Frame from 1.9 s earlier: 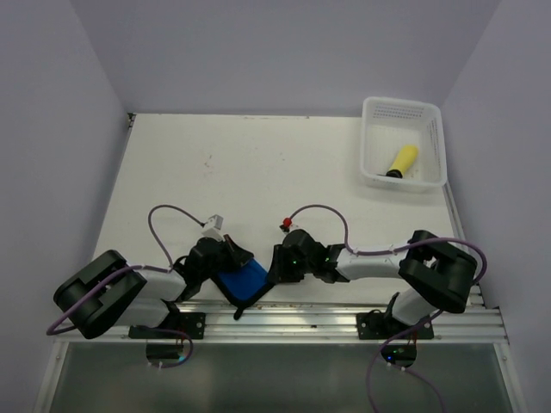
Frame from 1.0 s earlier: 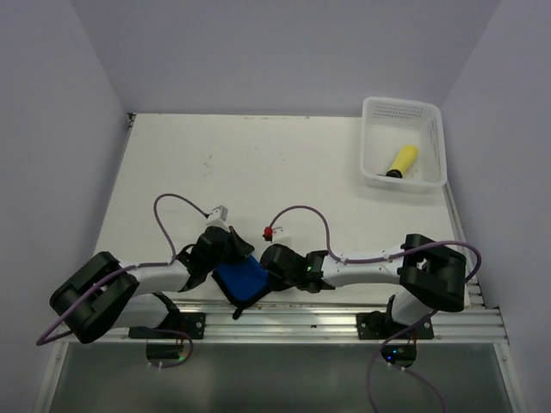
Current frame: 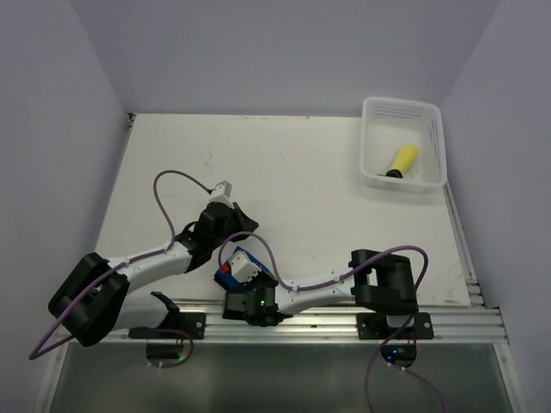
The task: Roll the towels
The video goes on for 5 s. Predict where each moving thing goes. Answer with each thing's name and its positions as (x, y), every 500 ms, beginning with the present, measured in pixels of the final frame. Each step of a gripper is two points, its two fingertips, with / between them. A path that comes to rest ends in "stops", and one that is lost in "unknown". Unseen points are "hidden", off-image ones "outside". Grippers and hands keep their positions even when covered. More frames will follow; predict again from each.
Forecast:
robot's left gripper: (257, 223)/(257, 223) (257, 227)/(257, 227) (255, 233)/(255, 233) (253, 241)/(253, 241) (248, 260)/(248, 260) stops
robot's right gripper: (268, 275)/(269, 274) (266, 278)/(267, 276) (265, 278)/(265, 276) (263, 280)/(264, 278) (263, 279)/(263, 278) (262, 285)/(266, 275) (264, 285)/(274, 274) (262, 268)/(273, 262) (259, 278)/(270, 273) (259, 283)/(267, 278) (258, 284)/(259, 284)

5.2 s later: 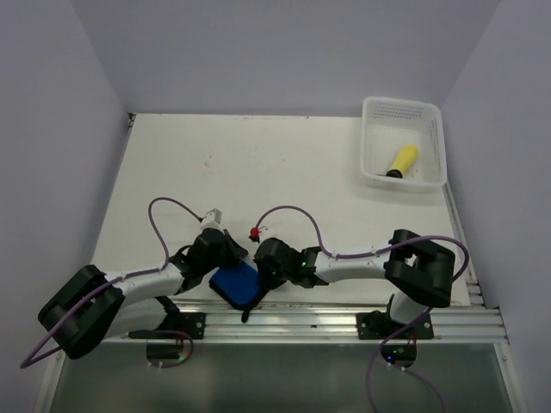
blue towel with black trim: (238, 284) (245, 258) (245, 256) (243, 262) (242, 270) (242, 274) stops
robot's left gripper: (246, 251)/(246, 251) (251, 201)/(253, 201) (253, 216)/(254, 215) (250, 224)/(251, 224) (252, 247)/(253, 247) (248, 257)/(248, 257) stops
robot's right gripper: (260, 281)/(261, 281) (269, 260)/(269, 259) (264, 260)/(264, 260) (258, 268)/(259, 268) (256, 273)/(256, 273) (256, 276)/(257, 274) (252, 286)/(259, 275) (263, 268)/(275, 261) (251, 276)/(262, 273) (255, 270)/(267, 268) (256, 274)/(268, 272)

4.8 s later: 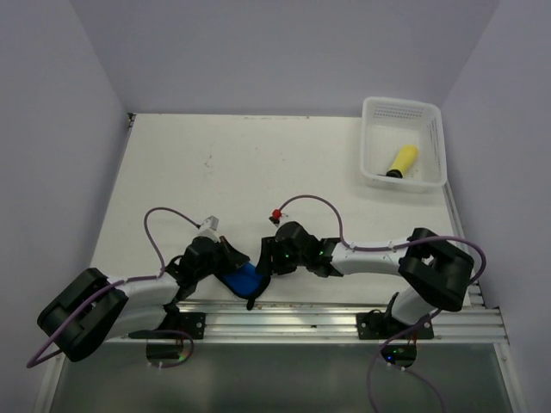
blue towel with black trim: (242, 277) (242, 277) (241, 278) (240, 276) (247, 260) (245, 259) stops
robot's left gripper: (248, 257)/(248, 257) (248, 257)/(248, 257) (246, 259)/(246, 259) (245, 256)/(245, 256) (244, 221)/(248, 220) (250, 228)/(252, 227) (243, 248)/(245, 247) stops
robot's right gripper: (256, 270)/(268, 268) (253, 280)/(264, 276) (255, 287)/(260, 284) (256, 285)/(260, 282) (265, 269)/(269, 267) (260, 263)/(263, 261) (259, 265)/(261, 263) (257, 270)/(268, 259) (258, 269)/(273, 259) (258, 267)/(270, 264) (256, 271)/(265, 269)

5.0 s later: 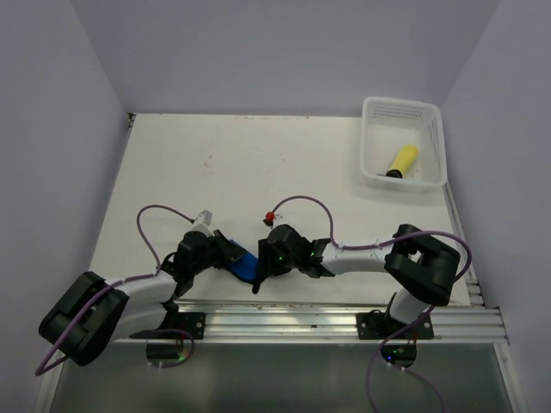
blue towel with black trim: (242, 262) (238, 264) (238, 265) (243, 253) (246, 247) (244, 251) (243, 251) stops
robot's left gripper: (243, 250)/(244, 250) (241, 247)/(243, 247) (238, 225)/(242, 224) (241, 223)/(245, 222) (249, 226)/(252, 225) (242, 247)/(244, 246) (241, 247)/(243, 246) (240, 247)/(242, 247) (237, 249)/(240, 248) (233, 252)/(236, 251) (230, 245)/(234, 244)
robot's right gripper: (256, 271)/(265, 269) (254, 273)/(259, 272) (254, 275)/(259, 272) (258, 257)/(263, 255) (257, 254)/(261, 252) (256, 259)/(260, 257) (255, 265)/(271, 254) (252, 259)/(262, 254) (247, 265)/(257, 261) (246, 266)/(253, 263) (246, 266)/(252, 262)

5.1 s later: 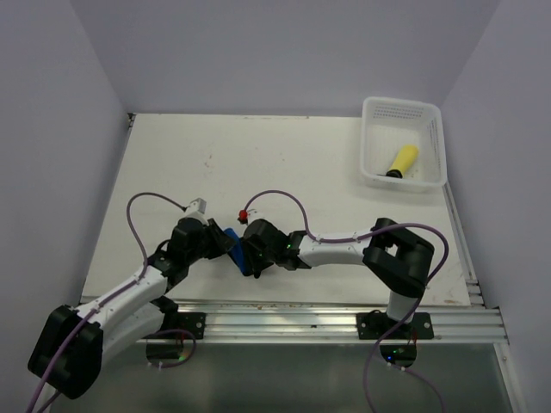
blue towel with black trim: (238, 252) (238, 252) (238, 253) (238, 253) (238, 254) (238, 254) (237, 254) (236, 254) (235, 253) (248, 246) (283, 222)
robot's left gripper: (231, 241)/(235, 240) (234, 231)/(238, 229) (232, 240)/(236, 239) (232, 241)/(236, 240) (231, 242)/(234, 241) (231, 242)/(234, 241) (231, 243)/(234, 242) (229, 243)/(232, 242) (221, 233)/(225, 232) (219, 206)/(224, 205) (212, 170)/(219, 169)
robot's right gripper: (246, 266)/(252, 262) (246, 266)/(252, 263) (244, 267)/(254, 262) (243, 266)/(257, 259) (236, 263)/(254, 255) (235, 259)/(251, 253) (234, 259)/(247, 253) (234, 258)/(244, 255) (233, 256)/(240, 255) (240, 255)/(246, 253) (280, 214)/(286, 213)

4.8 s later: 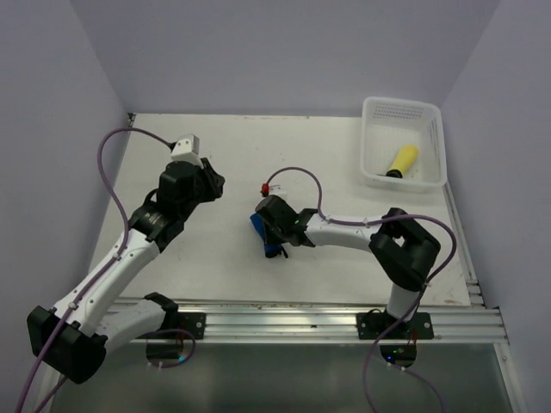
blue towel with black trim: (267, 235) (307, 203) (346, 170) (386, 138) (387, 146) (385, 153) (383, 154) (382, 154) hidden hidden (382, 154)
robot's left gripper: (216, 180)/(223, 179) (208, 180)/(216, 179) (207, 183)/(216, 182) (208, 185)/(217, 184) (210, 186)/(218, 186) (212, 188)/(221, 188) (214, 188)/(223, 188) (215, 189)/(225, 189) (212, 184)/(223, 184) (191, 177)/(216, 176) (179, 176)/(211, 174)
robot's right gripper: (265, 237)/(271, 236) (310, 161)/(316, 162) (347, 127)/(352, 129) (383, 139)/(388, 143) (386, 143)/(390, 147) (381, 157)/(385, 160) (377, 151)/(388, 160) (379, 147)/(391, 157) (372, 135)/(387, 145) (326, 157)/(354, 158) (345, 187)/(375, 191)

